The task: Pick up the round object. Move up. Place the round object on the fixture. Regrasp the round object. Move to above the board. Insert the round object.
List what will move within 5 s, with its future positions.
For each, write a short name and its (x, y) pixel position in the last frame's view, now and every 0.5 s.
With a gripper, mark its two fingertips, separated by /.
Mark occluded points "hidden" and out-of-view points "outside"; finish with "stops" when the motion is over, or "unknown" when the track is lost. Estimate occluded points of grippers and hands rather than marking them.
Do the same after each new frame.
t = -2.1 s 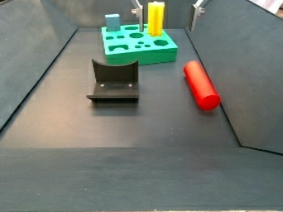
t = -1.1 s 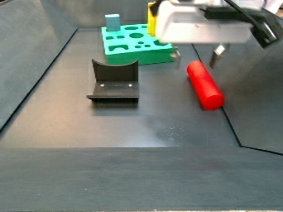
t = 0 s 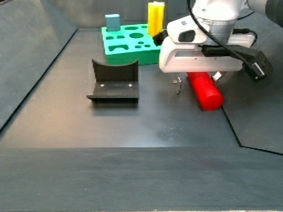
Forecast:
red cylinder: (204, 85) (199, 83) (199, 83) (200, 77) (204, 63) (209, 46) (216, 21) (207, 17) (193, 15) (175, 16) (156, 16)
gripper: (179, 91)/(207, 90) (187, 90)/(200, 89) (187, 89)/(200, 89) (188, 84)/(201, 83) (191, 71)/(205, 70) (194, 54)/(209, 54) (200, 33)/(216, 33) (195, 25)/(212, 26) (179, 25)/(196, 26) (163, 25)/(180, 26) (145, 23)/(162, 24)

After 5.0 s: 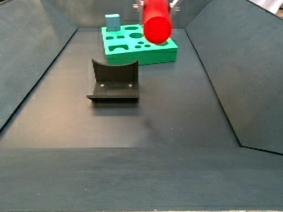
red cylinder: (156, 16) (139, 18) (124, 19) (115, 28) (114, 51) (114, 64) stops
gripper: (145, 23)/(162, 24) (130, 20)/(147, 22) (116, 18)/(133, 20) (105, 24)/(122, 25) (107, 51)/(122, 51) (107, 68)/(121, 68) (101, 68)/(127, 68) (94, 53)/(127, 53) (90, 28)/(126, 28) outside outside

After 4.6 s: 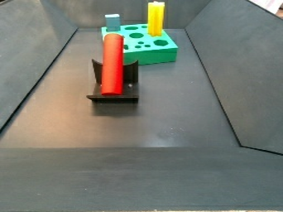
red cylinder: (113, 65) (113, 65) (113, 65) (113, 65) (113, 65) (113, 65) (113, 65) (114, 64) (115, 64) (113, 45) (110, 16)
gripper: outside outside outside outside outside outside (93, 4)/(131, 1) (98, 33)/(132, 30) (106, 52)/(125, 51) (106, 34)/(121, 34) (104, 1)/(120, 2)

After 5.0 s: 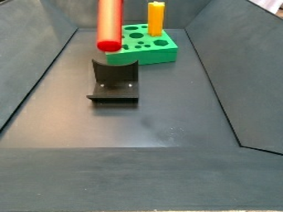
red cylinder: (110, 16) (111, 7) (112, 0) hidden hidden hidden (136, 0) (135, 2) (137, 8) (135, 14) (134, 17)
gripper: (104, 1)/(120, 2) outside outside outside outside outside outside outside outside outside/(136, 2) (129, 5)/(134, 9)

